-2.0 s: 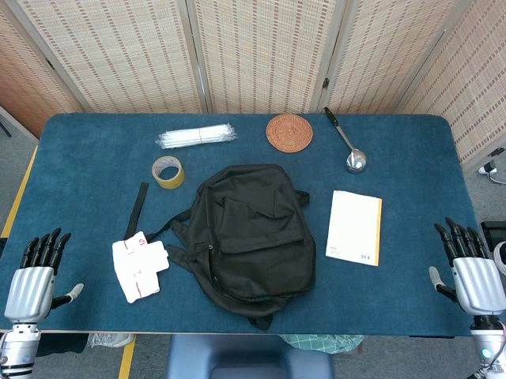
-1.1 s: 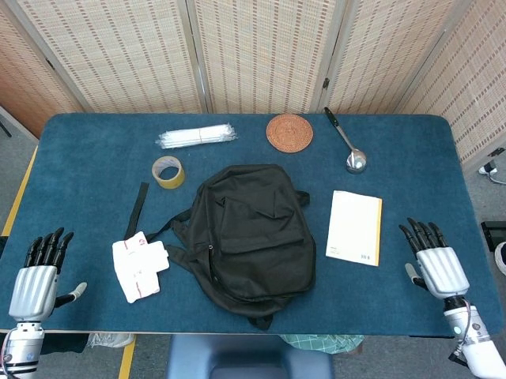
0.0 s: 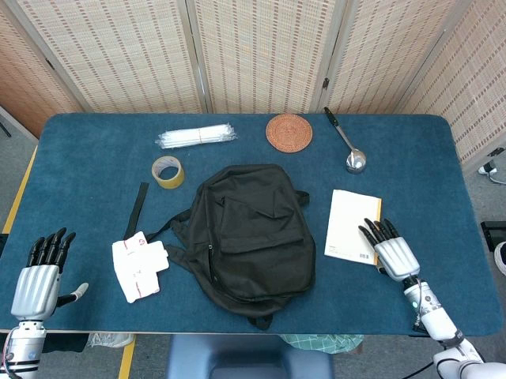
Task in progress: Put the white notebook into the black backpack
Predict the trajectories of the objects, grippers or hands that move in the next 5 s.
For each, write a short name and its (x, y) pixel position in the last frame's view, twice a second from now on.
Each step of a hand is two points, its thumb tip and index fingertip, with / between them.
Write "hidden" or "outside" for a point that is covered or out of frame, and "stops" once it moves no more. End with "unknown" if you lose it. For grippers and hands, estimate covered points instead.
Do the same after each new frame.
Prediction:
white notebook with yellow spine: (353, 227) (349, 223) (341, 211) (338, 207) (338, 208) (338, 206) (348, 196) (348, 181) (358, 168) (362, 169) (365, 171)
left robot hand: (87, 284)/(75, 233) (85, 285)/(73, 235) (85, 286)/(72, 235) (85, 287)/(74, 236) (86, 287)/(74, 236) (89, 284)/(78, 233) (107, 272)/(107, 220) (145, 272)/(162, 227) (195, 285)/(224, 248) (228, 302)/(261, 268) (240, 297)/(266, 263)
right robot hand: (375, 261)/(359, 227) (367, 255)/(352, 221) (353, 243)/(338, 211) (348, 238)/(334, 208) (348, 242)/(341, 227) (353, 238)/(350, 233) (365, 226)/(364, 220) (371, 222)/(370, 214) (383, 214)/(381, 205) (385, 214)/(383, 206) (387, 216)/(386, 208)

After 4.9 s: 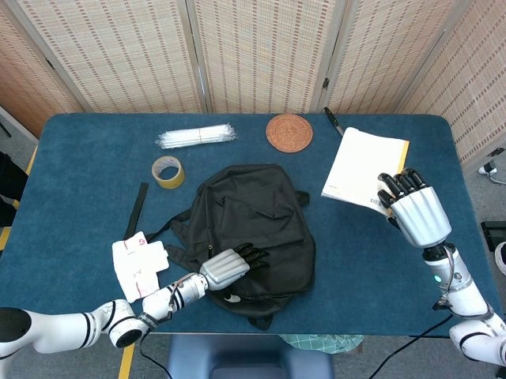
white notebook with yellow spine: (365, 171) (363, 173) (350, 181) (319, 222) (296, 271) (288, 293) (275, 292) (260, 276) (251, 257) (242, 243) (241, 239)
left robot hand: (240, 299)/(268, 265) (243, 287)/(259, 259) (246, 269)/(255, 246) (240, 240)/(245, 216) (235, 218)/(238, 194) (231, 205)/(231, 181) (230, 201)/(229, 178) (229, 201)/(229, 178) stops
right robot hand: (387, 216)/(386, 208) (386, 218)/(384, 210) (380, 228)/(377, 220) (365, 270)/(360, 260) (349, 308)/(343, 299) (337, 321)/(329, 313) (316, 315)/(308, 307) (293, 295)/(283, 287) (272, 276)/(261, 267) (257, 263)/(249, 255) (255, 260)/(248, 250)

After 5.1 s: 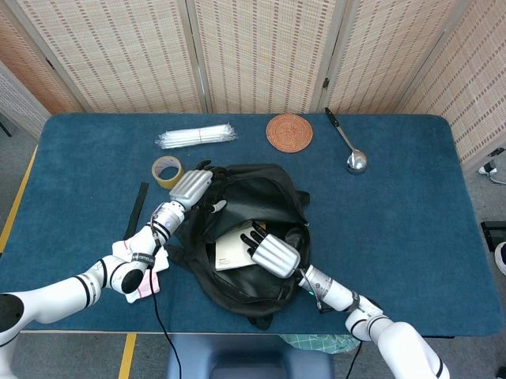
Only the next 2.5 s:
left robot hand: (225, 201)/(225, 178) (224, 201)/(223, 178) (223, 215)/(225, 189) (192, 225)/(197, 189) (132, 229)/(130, 191) (92, 248)/(82, 208)
right robot hand: (255, 259)/(247, 249) (249, 261)/(234, 239) (286, 265)/(271, 238) (344, 257)/(328, 222) (380, 250)/(376, 206) (403, 253)/(408, 205)

